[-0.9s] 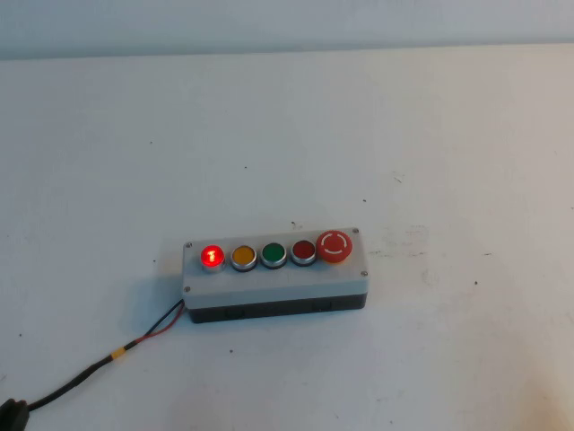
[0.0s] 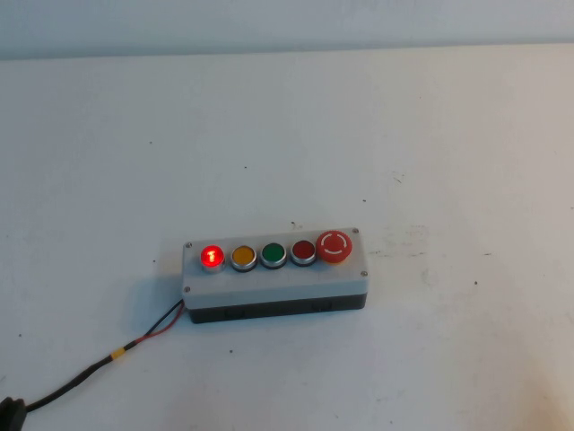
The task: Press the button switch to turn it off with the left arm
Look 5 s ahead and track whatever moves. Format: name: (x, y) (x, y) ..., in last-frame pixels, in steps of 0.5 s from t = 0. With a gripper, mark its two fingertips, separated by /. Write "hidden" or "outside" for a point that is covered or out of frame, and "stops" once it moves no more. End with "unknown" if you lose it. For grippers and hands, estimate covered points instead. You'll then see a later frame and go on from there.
robot's left gripper: (15, 416)/(15, 416) (8, 372)/(8, 372) (25, 361)/(25, 361) (107, 264)/(107, 264) (202, 220)/(202, 220) (214, 242)/(214, 242) (215, 240)/(215, 240) (223, 238)/(223, 238) (222, 244)/(222, 244) (219, 253)/(219, 253) (217, 256)/(217, 256)

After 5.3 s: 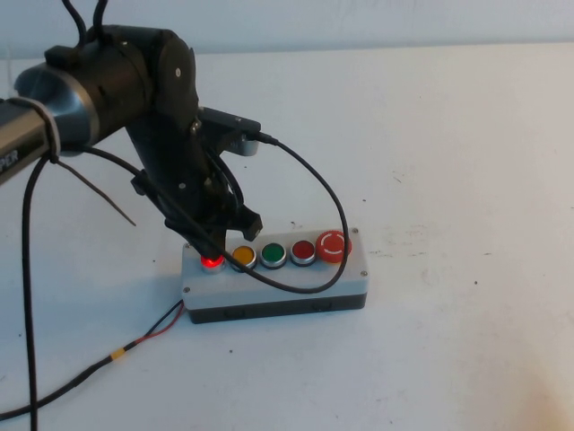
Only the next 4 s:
robot's left gripper: (217, 258)/(217, 258) (166, 207)/(166, 207) (37, 314)/(37, 314) (12, 325)/(12, 325) (12, 370)/(12, 370) (25, 418)/(25, 418) stops

